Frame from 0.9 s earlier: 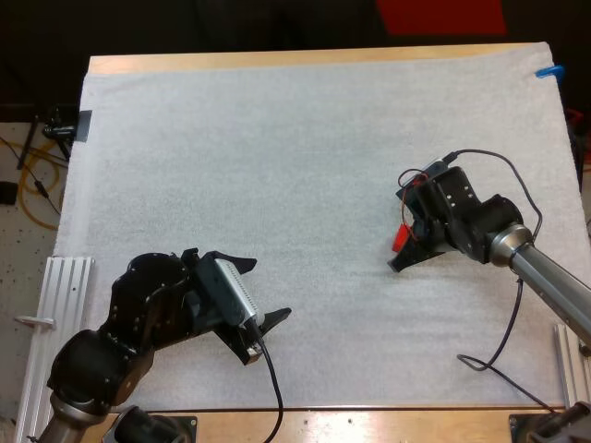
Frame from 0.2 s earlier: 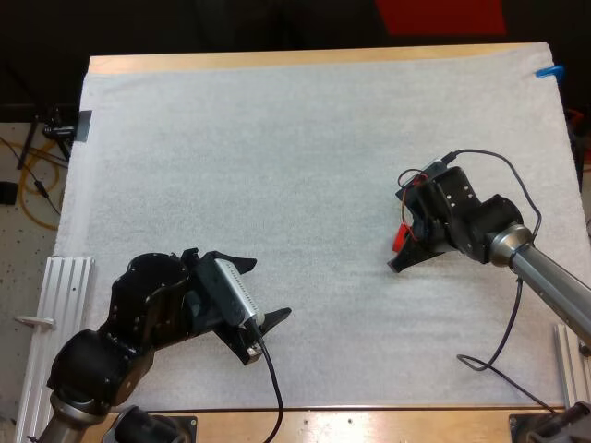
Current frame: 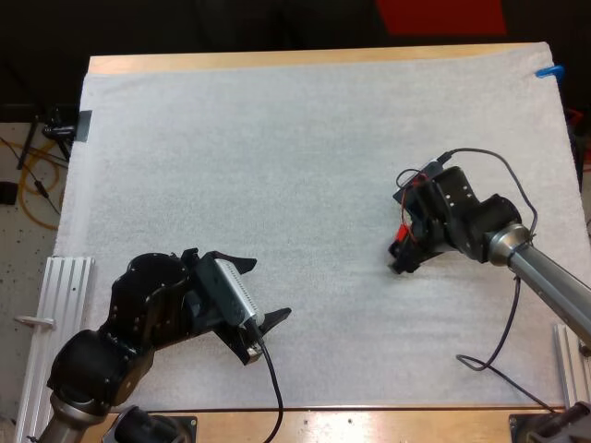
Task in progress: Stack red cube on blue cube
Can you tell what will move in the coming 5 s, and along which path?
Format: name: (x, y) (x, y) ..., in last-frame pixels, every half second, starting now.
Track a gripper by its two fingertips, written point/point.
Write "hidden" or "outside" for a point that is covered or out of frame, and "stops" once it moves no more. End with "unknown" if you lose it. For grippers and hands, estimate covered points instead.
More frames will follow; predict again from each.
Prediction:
red cube: (407, 237) (406, 235) (404, 208) (445, 193) (455, 197) stops
robot's left gripper: (255, 267)/(288, 307) (255, 267)/(288, 307) (255, 267)/(288, 307) (255, 267)/(288, 307) (255, 267)/(288, 307) (255, 267)/(288, 307) (239, 250)/(277, 284) (140, 201)/(192, 214) (121, 271)/(181, 291) (122, 326)/(181, 341) (139, 318)/(193, 330)
robot's right gripper: (399, 252)/(421, 213) (393, 256)/(412, 222) (402, 215)/(416, 193) (453, 194)/(473, 177) (448, 203)/(467, 187) (445, 204)/(474, 181) (459, 185)/(493, 159) (560, 157)/outside (575, 232)/outside (562, 325)/outside (546, 319)/outside

